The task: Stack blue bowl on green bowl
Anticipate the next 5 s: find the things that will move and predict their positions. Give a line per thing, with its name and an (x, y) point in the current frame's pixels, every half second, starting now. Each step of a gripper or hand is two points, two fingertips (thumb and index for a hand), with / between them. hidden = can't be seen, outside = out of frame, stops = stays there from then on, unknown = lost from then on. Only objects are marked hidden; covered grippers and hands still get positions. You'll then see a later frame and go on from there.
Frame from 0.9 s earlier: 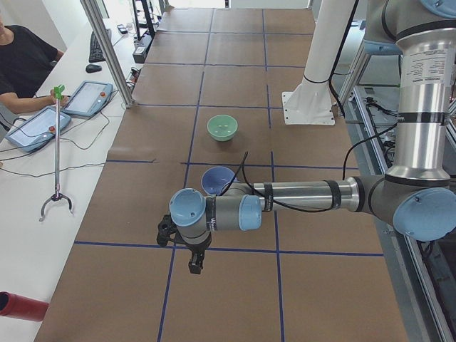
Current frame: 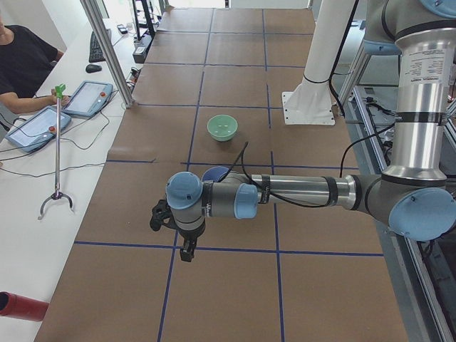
blue bowl: (219, 182) (219, 182) (219, 182) (219, 182) (219, 182) (219, 182) (216, 177) (212, 168) (211, 150) (214, 125) (215, 108)
black robot gripper: (185, 261)/(188, 255) (195, 230)/(197, 223) (204, 200)/(206, 192) (214, 204)/(215, 195) (221, 206)/(221, 197) (222, 204)/(222, 198) (218, 197)/(218, 192) (211, 185)/(211, 180) (211, 164)/(211, 160) (216, 138)/(216, 134) (221, 120)/(220, 116)
human hand on the left: (59, 96)/(68, 98) (57, 94)/(66, 97) (55, 93)/(63, 96) (49, 86)/(56, 88) (44, 80)/(50, 82) (44, 80)/(49, 82) (49, 77)/(55, 79) (59, 71)/(67, 71) (58, 71)/(66, 72) (47, 75)/(53, 77) (40, 77)/(45, 80)
human hand on the right: outside outside outside outside (78, 26)/(82, 28) (80, 26)/(86, 25) (73, 36)/(79, 34) (60, 54)/(65, 51) (62, 52)/(67, 49) (76, 34)/(81, 33) (81, 27)/(87, 27)

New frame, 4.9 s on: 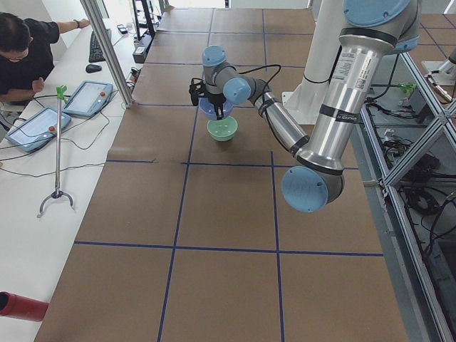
blue bowl: (215, 107) (216, 111) (218, 116) (222, 124) stops
black robot gripper: (220, 119)/(219, 115) (221, 123)/(220, 119) (222, 127)/(221, 123) (221, 132)/(220, 127) (206, 152)/(206, 146) (188, 174)/(190, 167) (171, 195)/(175, 189) (186, 231)/(188, 225) (201, 266)/(202, 261) stops
human hand on the left: (40, 78)/(44, 81) (42, 75)/(47, 77) (53, 71)/(60, 73) (88, 66)/(97, 68) (91, 65)/(100, 68) (88, 65)/(98, 68) (86, 65)/(95, 68) (89, 54)/(97, 55) (91, 43)/(99, 42) (89, 52)/(97, 51) (87, 61)/(95, 60)
human hand on the right: (85, 21)/(91, 22) (70, 42)/(76, 41) (58, 59)/(63, 56) (53, 64)/(58, 62) (53, 65)/(58, 63) (53, 64)/(58, 63) (53, 64)/(58, 63) outside outside outside outside

